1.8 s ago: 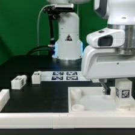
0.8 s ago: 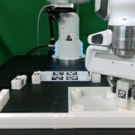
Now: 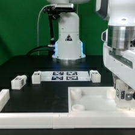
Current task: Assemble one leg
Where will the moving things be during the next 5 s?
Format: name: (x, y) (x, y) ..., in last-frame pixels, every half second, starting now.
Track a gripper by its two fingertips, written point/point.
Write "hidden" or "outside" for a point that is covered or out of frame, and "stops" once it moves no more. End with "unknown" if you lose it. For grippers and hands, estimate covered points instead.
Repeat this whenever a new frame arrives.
gripper: (121, 92)/(125, 96) (114, 89)/(134, 97) (111, 91)/outside (108, 93)/(134, 93) (115, 93)/(127, 94) (118, 93)/(129, 95) (121, 92)/(127, 96) (118, 90)/(131, 97) (112, 91)/outside (111, 92)/outside (115, 93)/(131, 94)

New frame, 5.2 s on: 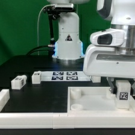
white square tabletop: (100, 101) (101, 102) (101, 102) (101, 102) (100, 101) (98, 101) (97, 101) (99, 101) (101, 102) stops
gripper: (117, 93)/(129, 94) (119, 92)/(129, 96) (121, 92)/(128, 96) (115, 90)/outside (112, 91)/outside (110, 91)/(134, 92) (116, 91)/(128, 92) (116, 91)/(128, 93) (120, 91)/(129, 94) (121, 91)/(127, 95) (114, 87)/outside

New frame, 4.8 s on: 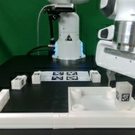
white table leg with tags: (124, 96) (124, 96) (124, 96) (120, 95) (116, 95) (120, 95) (122, 95) (123, 95) (123, 95) (122, 95) (121, 95)
white square tabletop: (101, 102) (101, 102) (101, 102) (99, 101) (94, 100) (98, 100) (100, 101) (100, 101) (100, 101) (99, 101) (98, 100)
gripper: (117, 88)/(132, 96) (112, 88)/outside (105, 90)/(131, 91) (107, 90)/(127, 91) (111, 91)/(122, 92) (116, 89)/(126, 93) (122, 89)/(127, 94) (116, 87)/(133, 96) (111, 90)/outside (109, 92)/(134, 92) (114, 92)/(128, 92)

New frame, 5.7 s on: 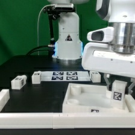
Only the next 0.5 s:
white table leg with tags: (119, 95) (104, 93)
white square tabletop: (95, 99) (86, 95)
gripper: (114, 91)/(126, 93) (101, 88)/(110, 93)

